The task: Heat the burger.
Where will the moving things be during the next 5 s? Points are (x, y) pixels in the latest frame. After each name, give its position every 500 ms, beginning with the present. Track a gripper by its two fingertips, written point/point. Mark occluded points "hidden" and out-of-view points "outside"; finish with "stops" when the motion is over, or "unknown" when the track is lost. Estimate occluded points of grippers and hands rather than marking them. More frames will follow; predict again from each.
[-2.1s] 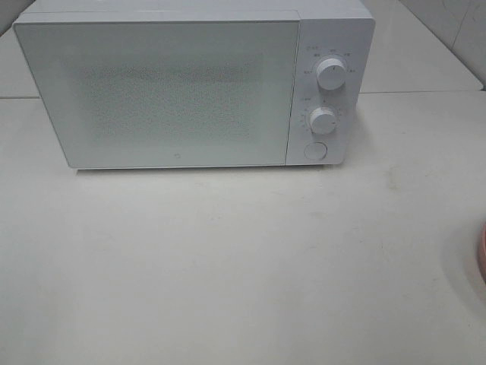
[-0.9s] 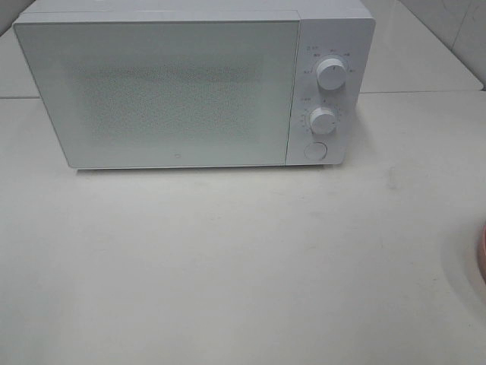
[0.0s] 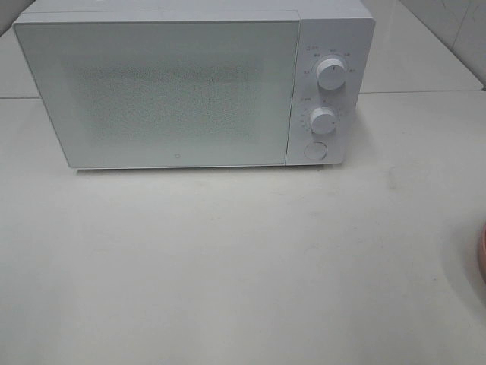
black robot gripper: outside outside outside (406, 115)/(409, 104) (388, 151)/(392, 139) (365, 178)/(368, 167) (347, 171)/(350, 161) (342, 160)/(346, 150) (353, 156)/(358, 146) (362, 160)/(368, 154) (356, 166)/(363, 162)

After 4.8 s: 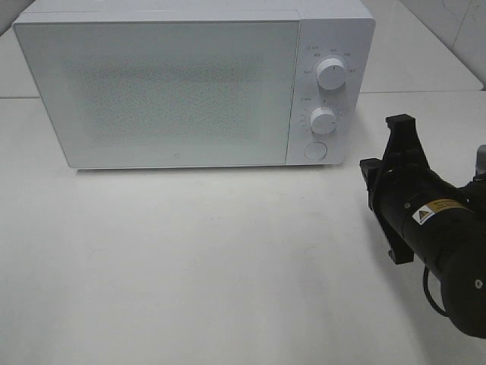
white microwave door: (166, 94) (166, 94) (166, 94) (166, 94) (166, 94) (166, 94) (161, 101) (139, 133) (122, 155) (111, 164) (111, 164)
black robot gripper: (361, 164)/(369, 160) (347, 168)/(355, 164) (329, 159)/(336, 156) (314, 154)/(320, 151) (312, 153)/(318, 150) (311, 152)/(317, 149) (307, 151)/(313, 148) (306, 150)/(312, 147) (306, 149)/(312, 146) (308, 150)/(314, 147) (302, 159)/(306, 151)

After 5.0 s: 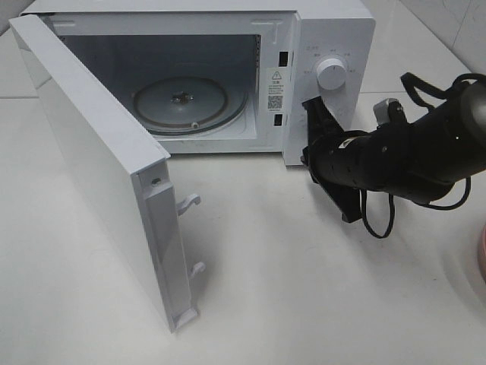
black robot gripper: (302, 159)/(306, 151) (309, 180)/(314, 175) (343, 212)/(349, 209) (382, 244)/(387, 242) (424, 273)/(443, 266) (457, 280)/(473, 270) (469, 288)/(484, 278) (458, 304)/(484, 291) (468, 304)/(484, 294) (483, 297)/(484, 292) (484, 287)/(484, 283)

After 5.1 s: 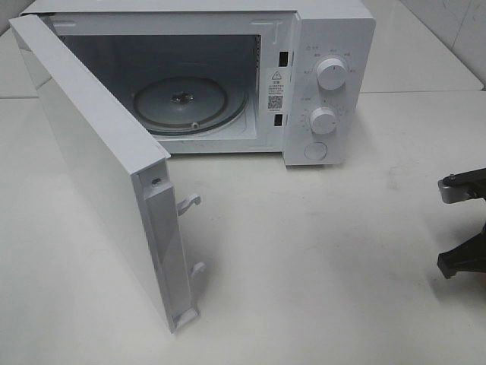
pink plate: hidden hidden hidden hidden hidden (484, 199) (477, 202) (457, 201) (431, 198) (396, 192) (363, 192)
burger: hidden hidden hidden hidden hidden hidden (484, 167) (465, 167) (433, 162) (395, 156) (349, 157)
black robot gripper: (484, 285)/(484, 281) (484, 275)/(484, 271) (484, 265)/(484, 261) (484, 244)/(484, 240) (484, 233)/(484, 230) (484, 230)/(484, 226) (478, 232)/(483, 226) (462, 233)/(468, 227) (443, 233)/(449, 226) (420, 227)/(424, 219) (395, 227)/(399, 219)

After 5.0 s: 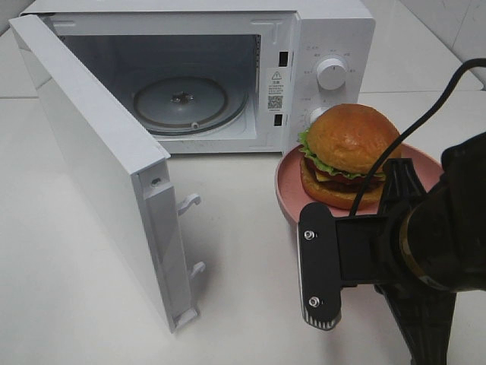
pink plate: (363, 192) (331, 189) (310, 197) (295, 193) (284, 170) (274, 158) (272, 169) (243, 154) (229, 144) (210, 138) (193, 127)
burger: (349, 157) (307, 154) (280, 163) (265, 160) (260, 135) (250, 125) (246, 139) (217, 125) (207, 116) (189, 113) (174, 101)
black robot gripper: (395, 227)/(399, 219) (366, 224)/(370, 216) (351, 233)/(355, 224) (339, 227)/(343, 219) (333, 200)/(338, 192) (330, 185)/(334, 177) (327, 194)/(331, 186) (291, 177)/(295, 169) (272, 162)/(276, 154) (248, 150)/(252, 142) (225, 137)/(230, 130)

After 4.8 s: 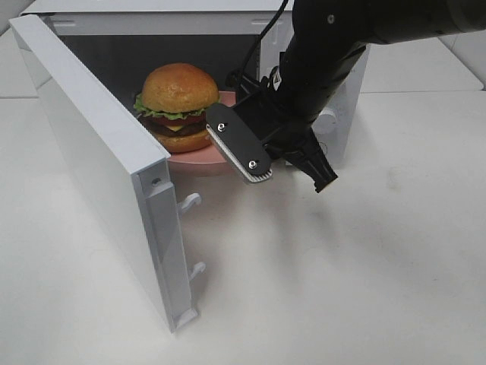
pink plate: (198, 132) (185, 118) (183, 109) (181, 103) (179, 101) (182, 97) (183, 100) stops
burger: (178, 108) (166, 91) (167, 82) (165, 77) (162, 76) (167, 74) (169, 76) stops
black robot gripper: (234, 142)/(238, 135) (213, 130)/(217, 122) (208, 122)/(212, 115) (202, 117)/(207, 110) (195, 116)/(202, 108) (191, 117)/(206, 98) (196, 125)/(208, 92) (203, 134)/(213, 92) (221, 140)/(229, 88) (239, 137)/(250, 83) (256, 140)/(270, 84)

